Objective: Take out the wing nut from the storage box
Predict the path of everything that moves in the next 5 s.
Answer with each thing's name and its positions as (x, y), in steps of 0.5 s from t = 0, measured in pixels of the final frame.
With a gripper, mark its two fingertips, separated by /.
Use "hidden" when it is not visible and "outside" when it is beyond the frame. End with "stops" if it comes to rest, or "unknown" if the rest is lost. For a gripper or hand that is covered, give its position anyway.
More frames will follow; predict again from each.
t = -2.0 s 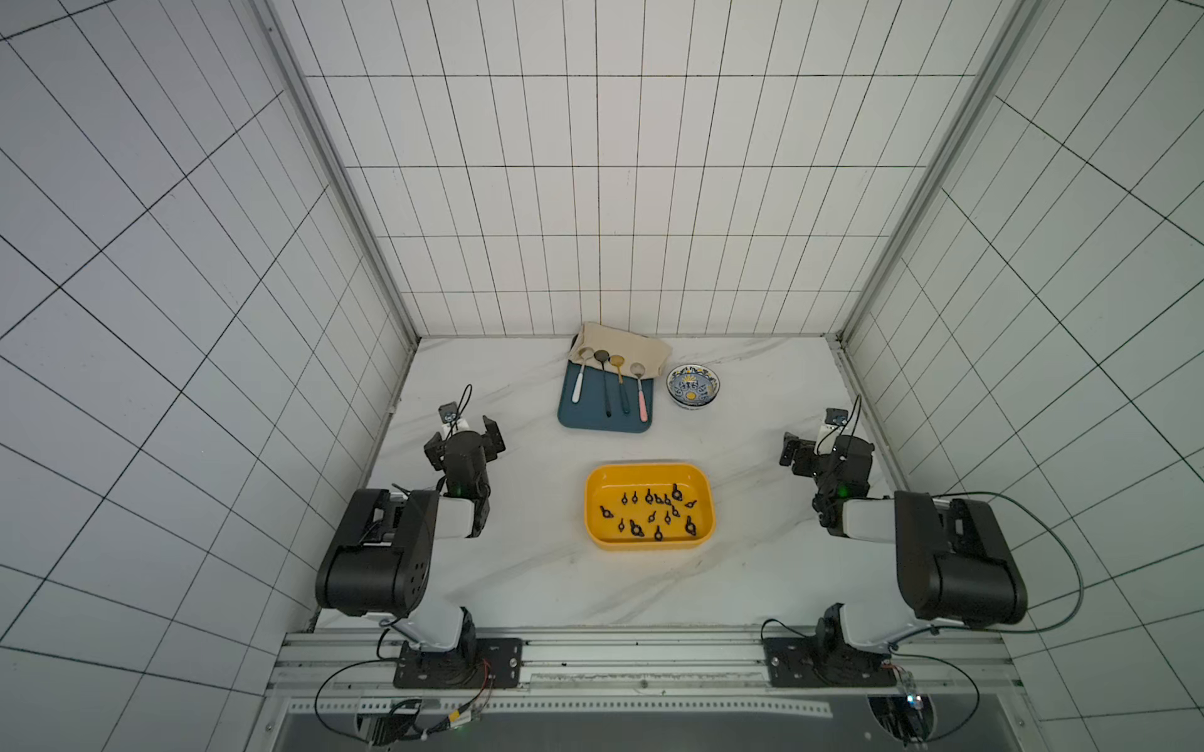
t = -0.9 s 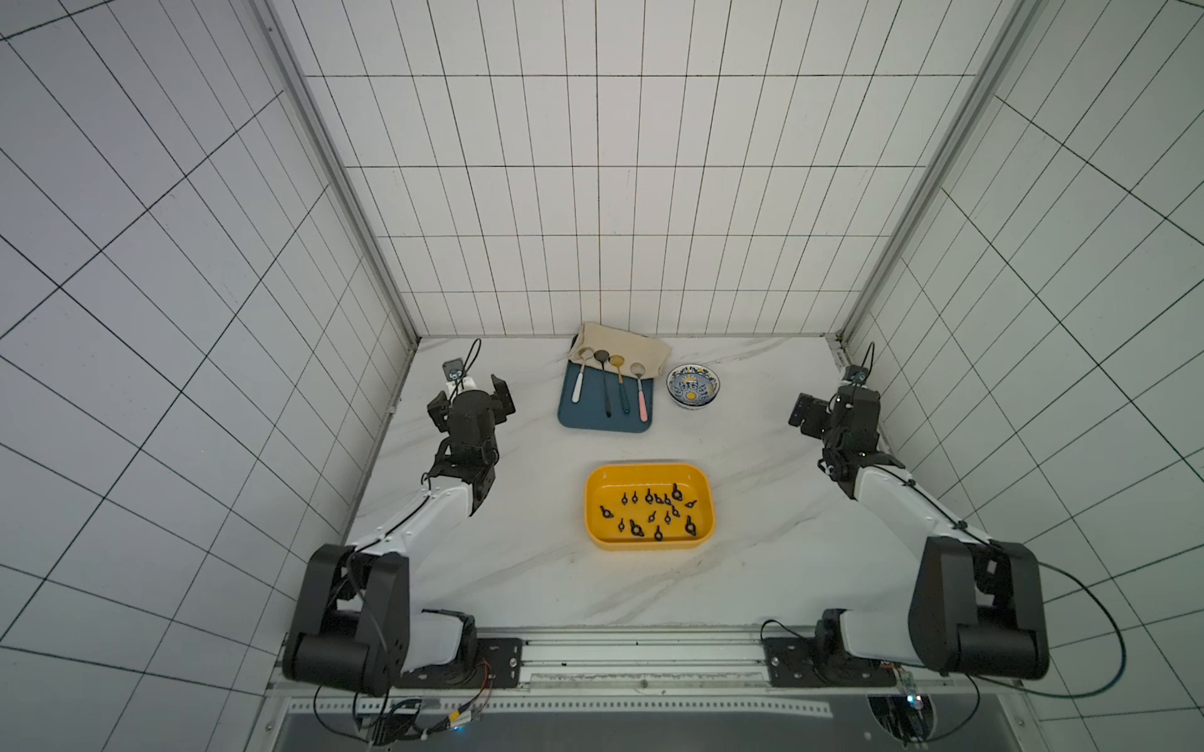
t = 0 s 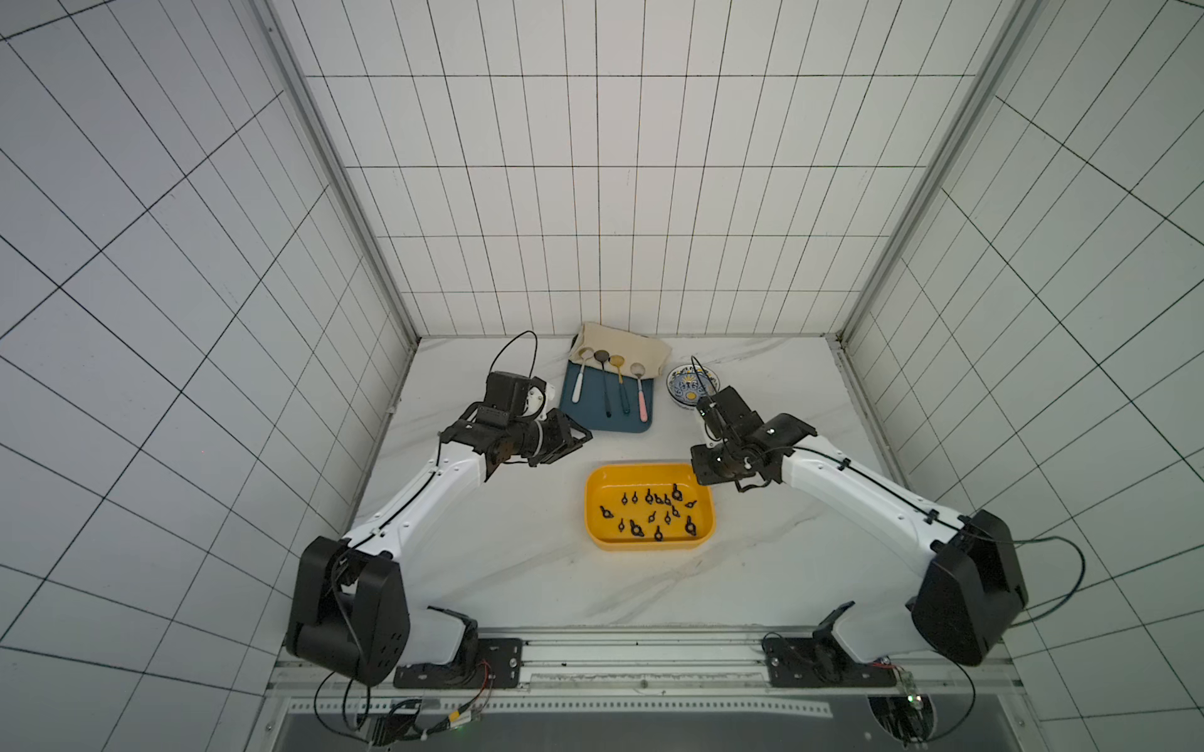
black wing nut: (677, 493) (677, 493) (677, 493) (677, 493) (677, 493) (677, 493) (677, 493) (677, 493) hidden hidden (745, 497)
robot's left gripper: (582, 443)/(591, 436) (594, 455)/(604, 447) (594, 455)/(604, 447) (594, 456)/(604, 447) (593, 457)/(603, 449) (593, 458)/(602, 451) (592, 459)/(600, 452) (599, 464)/(607, 457) (655, 471)/(665, 465) (712, 478)/(724, 472) (718, 485)/(729, 479)
robot's right gripper: (696, 470)/(708, 468) (671, 482)/(682, 480) (665, 483)/(677, 481) (666, 485)/(677, 483) (668, 484)/(678, 482) (668, 487)/(678, 486) (671, 488)/(675, 488) (671, 486)/(673, 486) (708, 461)/(710, 461) (750, 484)/(752, 485) (745, 489)/(747, 489)

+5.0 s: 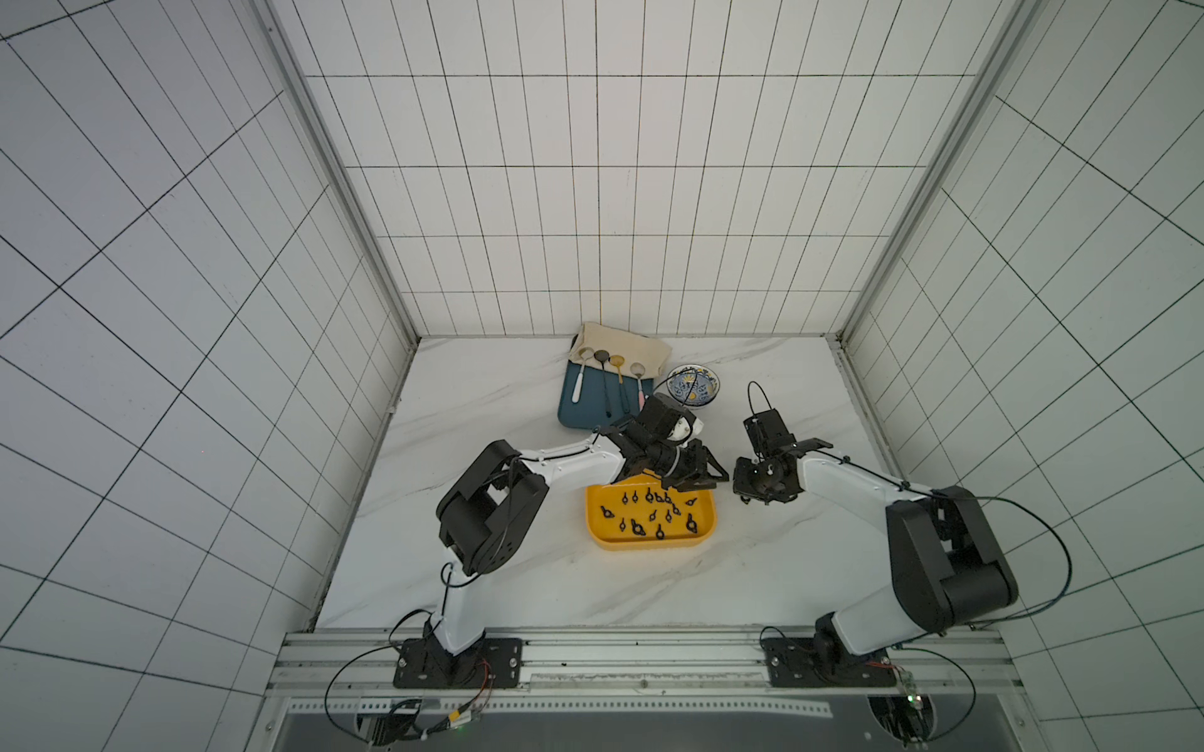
robot's left gripper: (718, 485)/(729, 479) (717, 486)/(729, 481) (678, 475)/(689, 469) (588, 467)/(597, 457) (587, 473)/(597, 464) (587, 475)/(597, 465) (586, 477)/(596, 467) (586, 477)/(596, 467) (587, 474)/(597, 465) (670, 465)/(681, 459) (712, 489)/(725, 484)
robot's right gripper: (745, 488)/(747, 489) (743, 493)/(748, 494) (735, 478)/(744, 479) (658, 481)/(666, 480) (645, 485)/(654, 484) (642, 486)/(651, 485) (643, 489)/(650, 488) (646, 488)/(648, 488) (645, 473)/(647, 473) (747, 455)/(749, 455) (771, 492)/(772, 493)

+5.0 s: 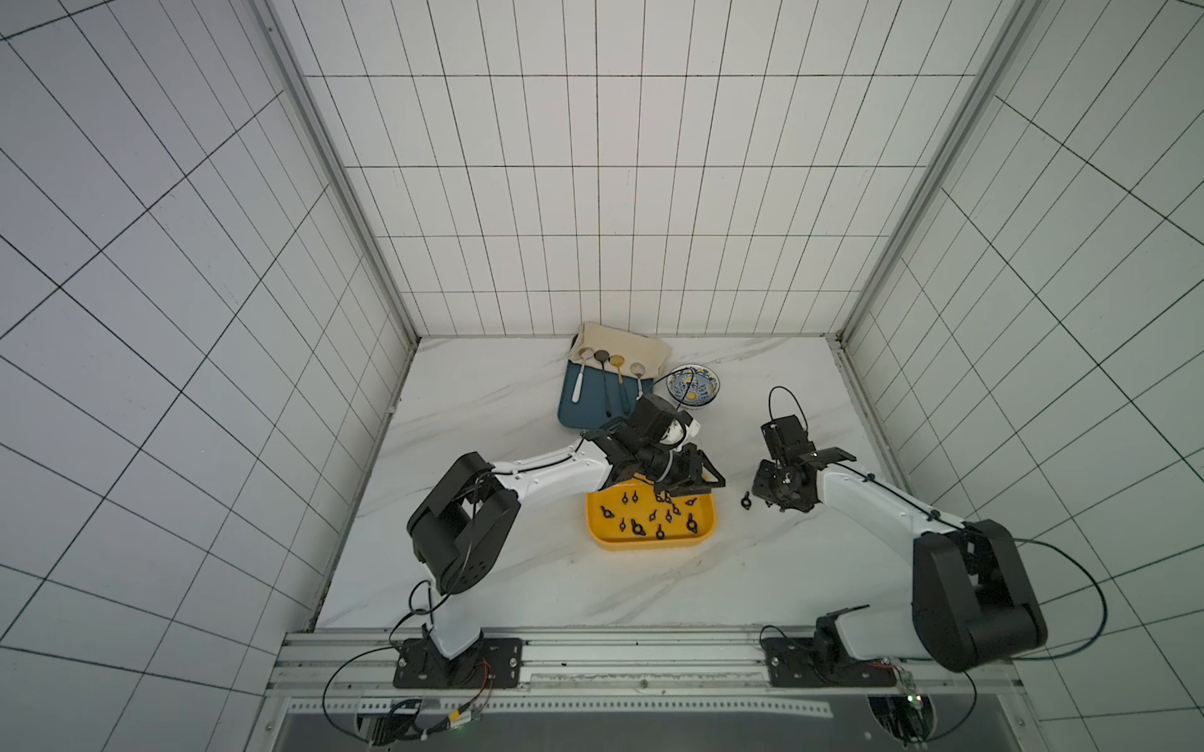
robot's left gripper: (712, 489)/(725, 484) (711, 490)/(724, 485) (709, 490)/(721, 485) (679, 476)/(691, 470) (573, 461)/(583, 450) (571, 472)/(580, 460) (571, 472)/(580, 461) (571, 472)/(581, 461) (574, 474)/(584, 463) (628, 469)/(640, 461) (698, 484)/(712, 478)
robot's right gripper: (771, 492)/(772, 493) (764, 493)/(766, 493) (756, 495)/(762, 497) (750, 480)/(759, 483) (650, 480)/(658, 479) (632, 489)/(640, 488) (631, 491)/(638, 490) (633, 493)/(635, 493) (632, 487)/(633, 487) (680, 455)/(681, 455) (749, 470)/(749, 471)

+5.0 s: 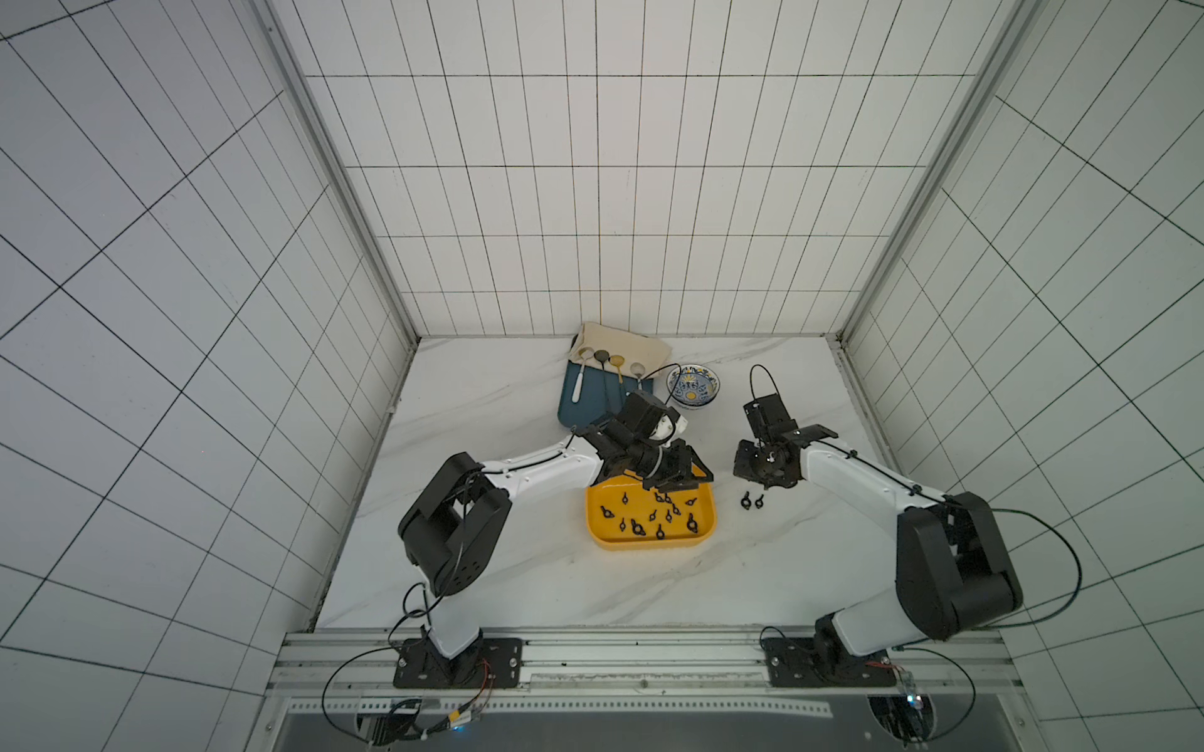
robot's left gripper: (698, 484)/(712, 478) (704, 488)/(717, 482) (704, 488)/(717, 482) (699, 492)/(713, 486) (594, 451)/(604, 441) (562, 471)/(572, 459) (563, 473)/(573, 462) (563, 476)/(573, 464) (564, 476)/(573, 464) (593, 465)/(604, 455) (665, 475)/(678, 468)
robot's right gripper: (749, 470)/(749, 471) (754, 479)/(755, 480) (753, 483)/(755, 484) (754, 478)/(760, 480) (664, 470)/(673, 469) (621, 485)/(631, 483) (620, 490)/(629, 489) (620, 494)/(624, 493) (623, 493)/(624, 493) (640, 462)/(641, 462) (734, 457)/(735, 457)

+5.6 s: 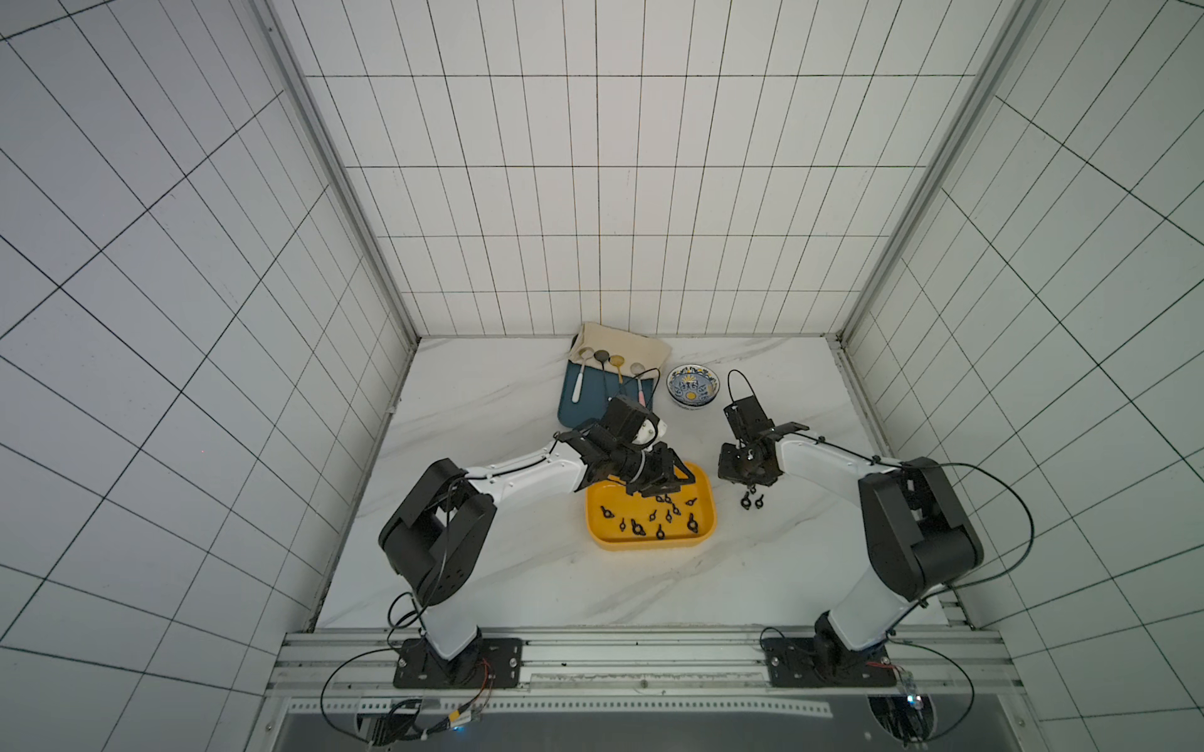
robot's left gripper: (681, 487)/(694, 480) (682, 487)/(695, 480) (679, 485)/(693, 478) (602, 460)/(613, 450) (585, 475)/(596, 465) (585, 476)/(596, 467) (585, 478)/(596, 468) (584, 479)/(596, 469) (584, 479)/(596, 469) (618, 475)/(630, 466) (695, 479)/(708, 473)
robot's right gripper: (734, 473)/(734, 473) (734, 478)/(735, 478) (735, 477)/(742, 479) (677, 472)/(684, 471) (645, 489)/(654, 485) (649, 498)/(657, 493) (650, 499)/(658, 495) (650, 493)/(652, 492) (649, 489)/(650, 489) (689, 447)/(690, 447) (761, 458)/(762, 458)

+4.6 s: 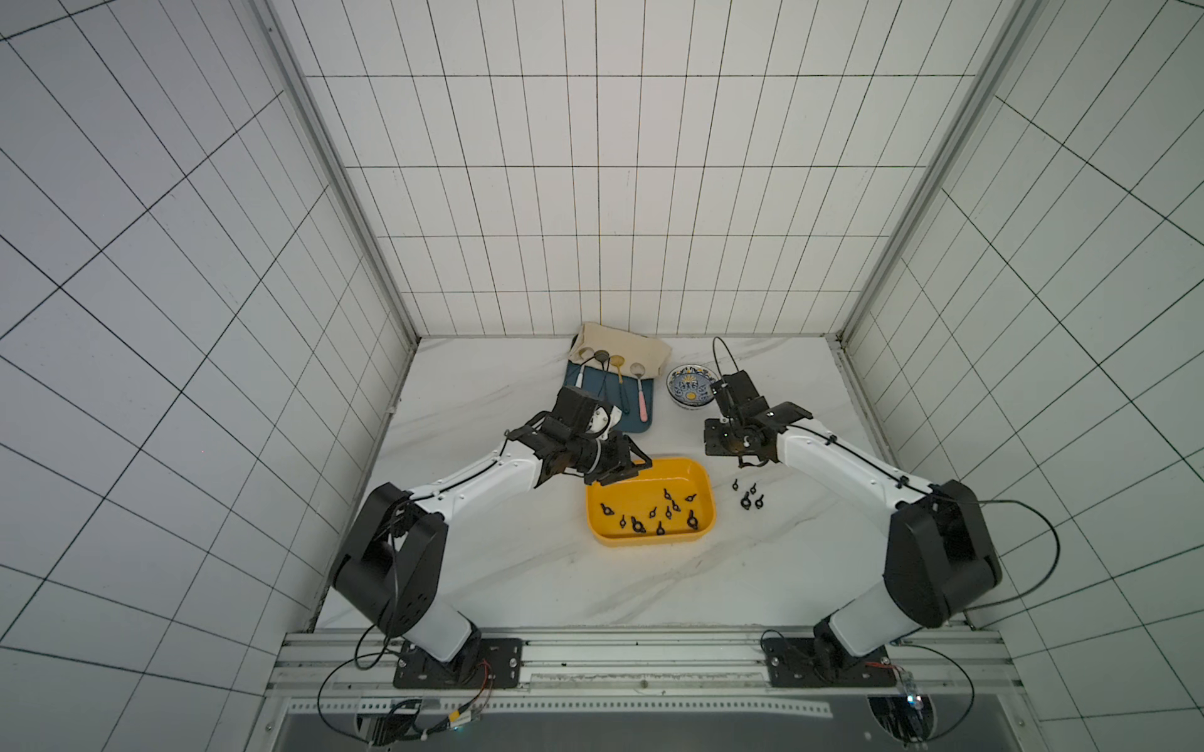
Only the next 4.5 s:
robot's left gripper: (638, 472)/(651, 464) (697, 482)/(711, 477) (693, 490)/(707, 484) (694, 489)/(708, 484) (688, 485)/(702, 479) (598, 456)/(609, 446) (588, 479)/(599, 468) stops
robot's right gripper: (717, 441)/(718, 441) (758, 459)/(759, 459) (748, 466)/(749, 466) (745, 467)/(747, 468) (743, 463)/(750, 464) (672, 470)/(680, 468) (658, 493)/(668, 490) (657, 492)/(667, 489) (662, 488)/(663, 488) (666, 471)/(667, 471)

